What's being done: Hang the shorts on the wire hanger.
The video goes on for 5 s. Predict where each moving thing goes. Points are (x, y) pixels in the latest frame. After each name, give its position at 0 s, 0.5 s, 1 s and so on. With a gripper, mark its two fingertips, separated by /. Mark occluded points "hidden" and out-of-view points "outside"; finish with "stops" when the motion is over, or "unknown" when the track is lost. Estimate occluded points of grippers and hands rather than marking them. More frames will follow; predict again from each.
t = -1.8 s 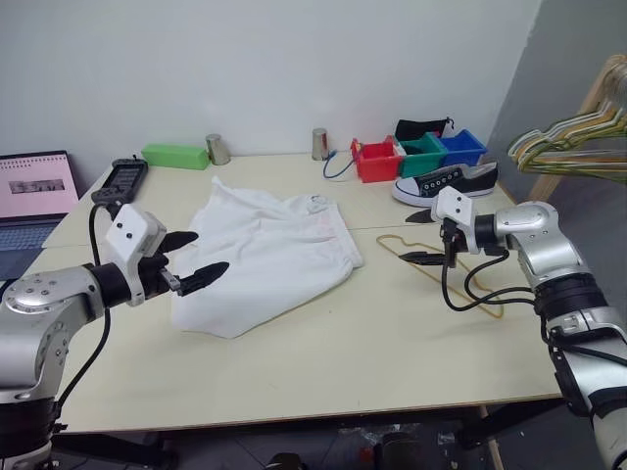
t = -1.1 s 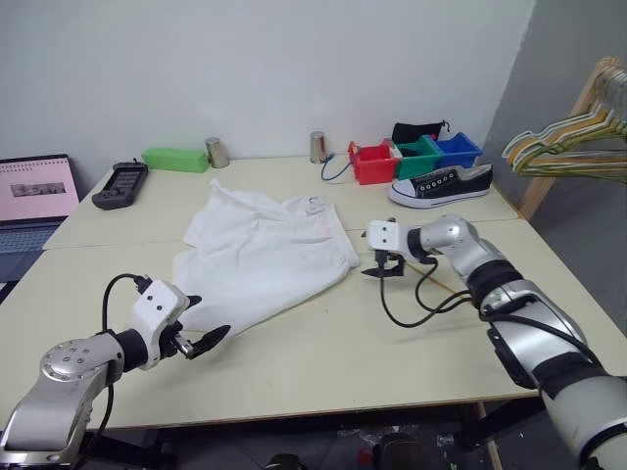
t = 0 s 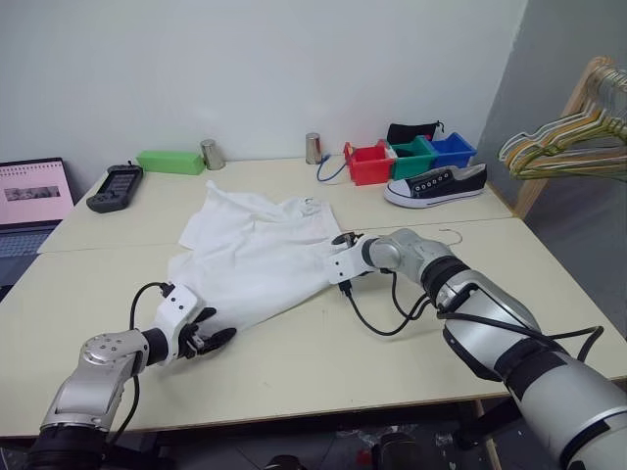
white shorts: (256, 259) (257, 257) (279, 265) (293, 299) (289, 316) (282, 306) (273, 286) (264, 266) (264, 232) (260, 158) (259, 138)
yellow wire hanger: (441, 268) (442, 268) (445, 269) (450, 277) (457, 283) (453, 282) (443, 278) (433, 273) (439, 272) (435, 271) (426, 267)
left gripper: (217, 310)/(237, 330) (224, 316)/(232, 322) (243, 333)/(247, 336) (230, 380)/(234, 384) (207, 400)/(211, 406) (203, 385)/(208, 390) (200, 355)/(204, 360) (197, 325)/(201, 330) (196, 264)/(201, 269) (182, 120)/(187, 124) (183, 87)/(188, 92)
right gripper: (331, 243)/(338, 276) (339, 260)/(341, 273) (372, 283)/(373, 287) (390, 336)/(391, 341) (380, 367)/(380, 372) (372, 343)/(372, 352) (361, 306)/(362, 312) (351, 268)/(352, 273) (354, 231)/(355, 236) (342, 148)/(343, 154) (332, 134)/(333, 140)

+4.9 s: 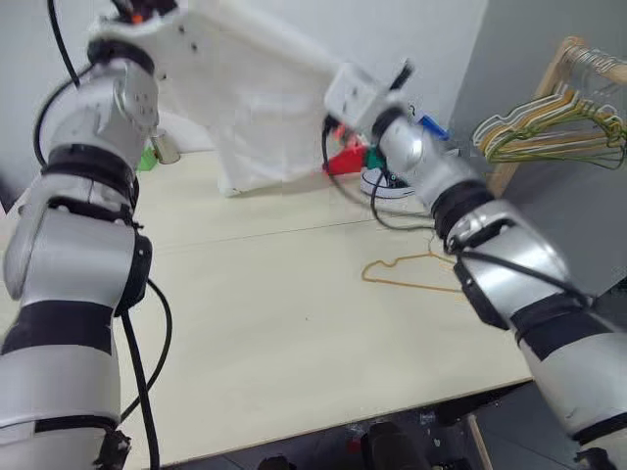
white shorts: (257, 98) (258, 241) (260, 287) (278, 308) (284, 317) (281, 323) (274, 331) (270, 333) stops
left gripper: (170, 5)/(176, 9) (199, 300)/(203, 306) (195, 377)/(198, 382) (205, 388)/(209, 392) (206, 397)/(209, 402) (222, 368)/(210, 405) (291, 295)/(292, 345) (326, 265)/(341, 310) stops
right gripper: (332, 82)/(333, 88) (331, 261)/(332, 266) (347, 316)/(348, 321) (377, 358)/(376, 364) (385, 384)/(384, 389) (382, 353)/(394, 385) (410, 285)/(416, 323) (446, 257)/(443, 289) (454, 269)/(451, 286) (453, 277)/(451, 283) (435, 277)/(435, 286)

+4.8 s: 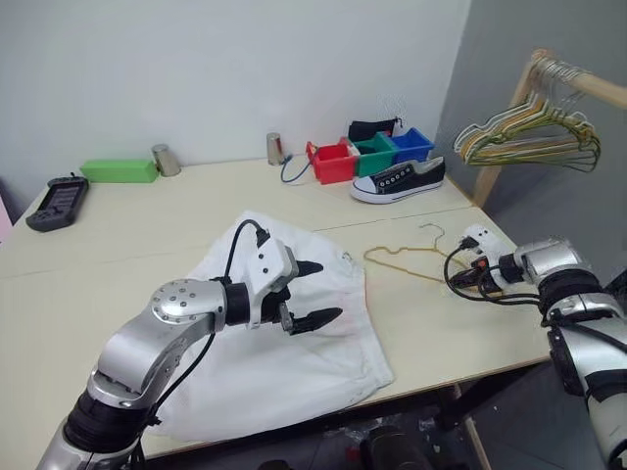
white shorts: (265, 336) (268, 334) (263, 338) (255, 341) (253, 342) (254, 341) (253, 341) (246, 343) stops
yellow wire hanger: (431, 265) (419, 276) (412, 273) (405, 270) (401, 269) (410, 244) (401, 210) (347, 214) (325, 220) (320, 222) (315, 224)
left gripper: (324, 267)/(343, 310) (326, 263)/(345, 307) (327, 264)/(346, 307) (328, 264)/(347, 307) (328, 262)/(345, 305) (319, 253)/(338, 293) (291, 221)/(312, 257) (248, 175)/(265, 206) (267, 219)/(277, 246) (268, 240)/(275, 255) (270, 260)/(272, 264)
right gripper: (450, 279)/(449, 284) (412, 273)/(413, 288) (434, 266)/(435, 275) (444, 296)/(433, 308) (443, 292)/(432, 301) (444, 274)/(443, 278) (443, 231)/(442, 236) (407, 197)/(406, 201) (380, 196)/(380, 200) (374, 196)/(374, 200) (368, 195)/(368, 199)

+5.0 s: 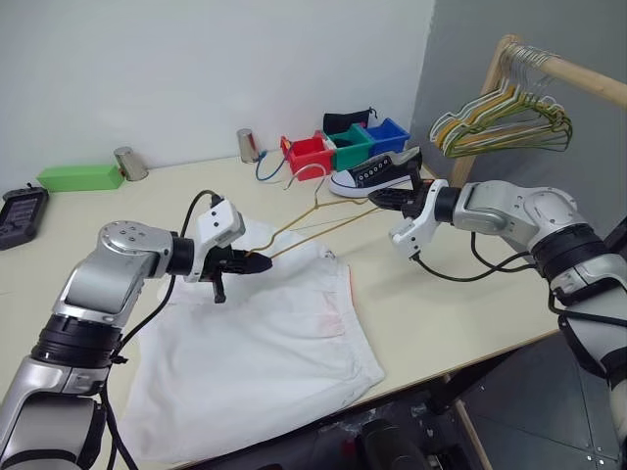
yellow wire hanger: (315, 224) (315, 225) (319, 232) (317, 231) (310, 226) (314, 221) (324, 223) (334, 225) stops
left gripper: (270, 260)/(272, 264) (270, 243)/(276, 261) (266, 240)/(274, 263) (269, 255)/(277, 278) (270, 257)/(276, 271) (273, 254)/(275, 259) (278, 243)/(280, 248) (284, 232)/(285, 237) (288, 228)/(288, 234) (287, 230)/(288, 236) (288, 214)/(291, 238)
right gripper: (368, 195)/(368, 199) (370, 196)/(370, 200) (374, 203)/(374, 207) (372, 203)/(372, 207) (367, 201)/(367, 204) (370, 199)/(370, 209) (377, 200)/(378, 224) (384, 201)/(385, 239) (386, 202)/(387, 242) (386, 215)/(386, 222) (387, 217)/(387, 223)

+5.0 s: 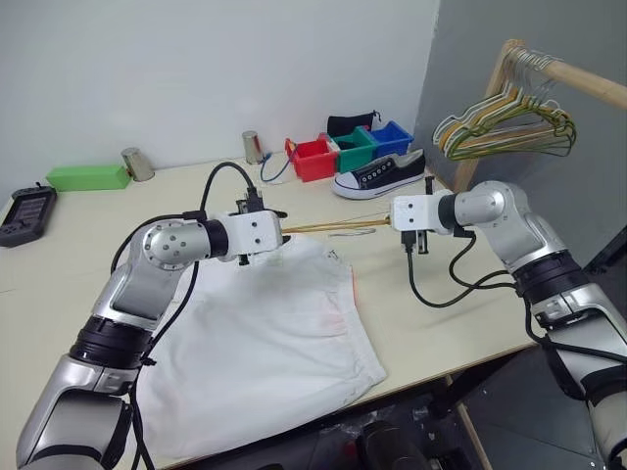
white shorts: (249, 343) (259, 337) (271, 329) (273, 327) (271, 324) (267, 323) (261, 321) (257, 321) (251, 324) stops
yellow wire hanger: (338, 227) (403, 248) (458, 333) (454, 347) (437, 341) (418, 338) (409, 337) (416, 340) (433, 326) (448, 329) (446, 330)
left gripper: (288, 214)/(291, 238) (271, 192)/(294, 240) (284, 313)/(312, 353) (285, 330)/(312, 372) (285, 325)/(311, 368) (284, 321)/(309, 366) (285, 316)/(310, 361) (287, 315)/(312, 361) (287, 318)/(311, 365) stops
right gripper: (387, 217)/(387, 223) (437, 290)/(436, 295) (494, 395)/(495, 400) (481, 415)/(482, 421) (460, 405)/(461, 411) (438, 396)/(439, 402) (430, 396)/(431, 401) (445, 403)/(446, 409) (458, 386)/(459, 392) (487, 388)/(488, 394) (484, 389)/(485, 395)

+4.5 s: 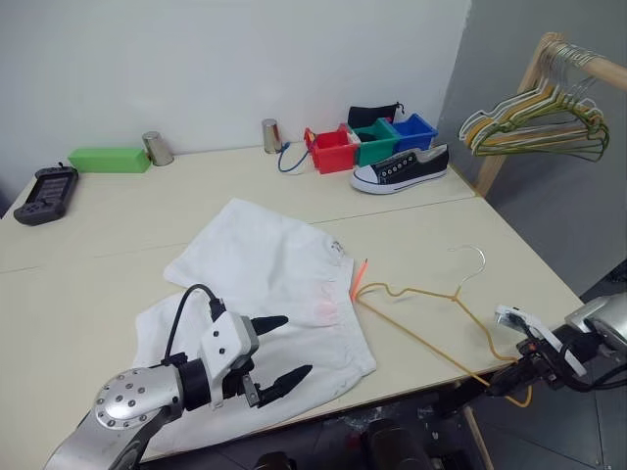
white shorts: (251, 324) (251, 324) (252, 324) (254, 323) (257, 321) (256, 321) (256, 319) (259, 313) (257, 313) (253, 309) (254, 292)
yellow wire hanger: (448, 329) (446, 330) (443, 332) (429, 332) (415, 331) (395, 311) (385, 293) (378, 278) (372, 280) (358, 255) (339, 213)
left gripper: (288, 319)/(312, 366) (288, 321)/(312, 368) (288, 323)/(312, 369) (287, 323)/(311, 370) (286, 323)/(310, 370) (289, 323)/(312, 372) (290, 321)/(312, 371) (292, 319)/(313, 368) (293, 318)/(314, 368) (283, 281)/(302, 332) (253, 187)/(271, 242)
right gripper: (487, 388)/(488, 394) (484, 389)/(485, 395) (481, 390)/(482, 396) (467, 395)/(468, 400) (452, 395)/(453, 400) (424, 369)/(425, 374) (406, 346)/(406, 351) (393, 329)/(394, 333) (387, 330)/(388, 334) (372, 299)/(373, 303) (368, 252)/(368, 256)

